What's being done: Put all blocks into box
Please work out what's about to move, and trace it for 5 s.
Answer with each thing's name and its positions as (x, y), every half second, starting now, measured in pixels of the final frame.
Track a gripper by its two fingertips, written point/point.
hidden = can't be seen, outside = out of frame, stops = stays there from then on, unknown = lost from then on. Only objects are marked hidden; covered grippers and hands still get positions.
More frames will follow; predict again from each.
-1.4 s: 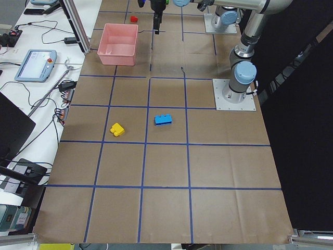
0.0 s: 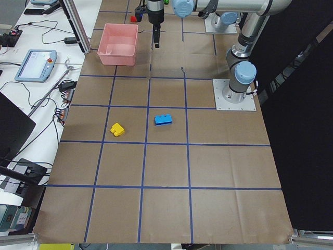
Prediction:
blue block: (163, 120) (163, 120) (163, 120) (163, 120) (163, 120) (163, 120) (162, 119) (160, 118) (146, 100) (130, 78) (125, 60)
left gripper: (157, 48)/(157, 42) (157, 72)/(157, 66) (157, 95)/(157, 89) (158, 114)/(157, 108) (161, 119)/(160, 113) (163, 125)/(162, 117) (163, 125)/(162, 118) (162, 124)/(161, 117) (147, 106)/(148, 100) (129, 83)/(132, 78) (123, 64)/(127, 60)

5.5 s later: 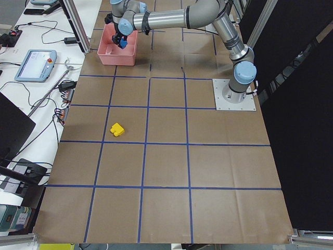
blue block: (120, 42) (123, 49) hidden hidden (124, 52) stops
yellow block: (117, 130) (117, 130) (117, 130) (117, 130) (117, 130) (117, 130) (117, 130) (117, 129) (116, 117) (116, 100) (118, 76)
green block: hidden hidden hidden (124, 26) (122, 38) (121, 44) (121, 44) (121, 44) (121, 44) (121, 44) hidden
left gripper: (117, 45)/(122, 41) (113, 50)/(121, 44) (111, 69)/(121, 61) (109, 97)/(122, 86) (111, 116)/(125, 105) (111, 129)/(125, 118) (109, 136)/(123, 126) (111, 136)/(123, 127) (110, 122)/(120, 114) (111, 105)/(120, 97) (114, 81)/(121, 73)
right gripper: outside outside outside (121, 30)/(123, 25) (121, 30)/(123, 25) (124, 24)/(126, 18) (130, 12)/(131, 7) (135, 13)/(135, 9) (134, 18)/(134, 14) (134, 21)/(134, 17) outside

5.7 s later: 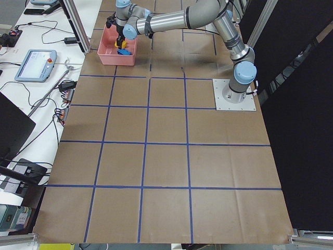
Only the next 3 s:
red block: hidden hidden (121, 9) (123, 26) (125, 34) (129, 35) (133, 37)
left gripper: (119, 48)/(122, 42) (127, 46)/(130, 38) (135, 42)/(138, 34) (145, 36)/(147, 29) (153, 34)/(155, 28) (160, 34)/(161, 29) (167, 35)/(168, 29)
right gripper: outside outside (121, 12)/(122, 8) (122, 29)/(123, 25) outside outside outside

